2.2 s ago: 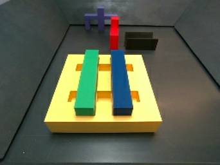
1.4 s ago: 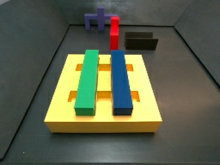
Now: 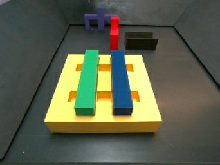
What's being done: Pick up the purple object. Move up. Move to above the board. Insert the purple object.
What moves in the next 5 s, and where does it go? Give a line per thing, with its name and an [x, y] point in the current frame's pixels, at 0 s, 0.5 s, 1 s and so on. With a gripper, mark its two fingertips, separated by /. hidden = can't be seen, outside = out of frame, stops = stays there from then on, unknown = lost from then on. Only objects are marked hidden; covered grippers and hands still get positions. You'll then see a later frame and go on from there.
purple three-legged block: [101, 19] [100, 18] [99, 18] [97, 17] [96, 17] [97, 17] [98, 12] [98, 4] hidden hidden hidden
robot gripper: [89, 3]/[109, 4] [91, 7]/[107, 8] [92, 10]/[104, 11] [93, 13]/[102, 14] [92, 12]/[101, 13] [93, 13]/[102, 13] [93, 13]/[102, 14] outside outside outside outside

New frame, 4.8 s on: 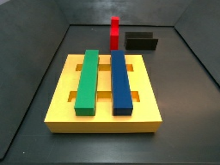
purple three-legged block: hidden hidden hidden [104, 2] [108, 31] [106, 56] [104, 65] [103, 72] [103, 77] [104, 81] [104, 81]
robot gripper: outside outside outside outside [95, 27]/[123, 28] [94, 51]/[119, 50] [93, 62]/[116, 61] [92, 70]/[114, 69] [92, 75]/[114, 75] [94, 78]/[115, 77] [94, 79]/[115, 78]

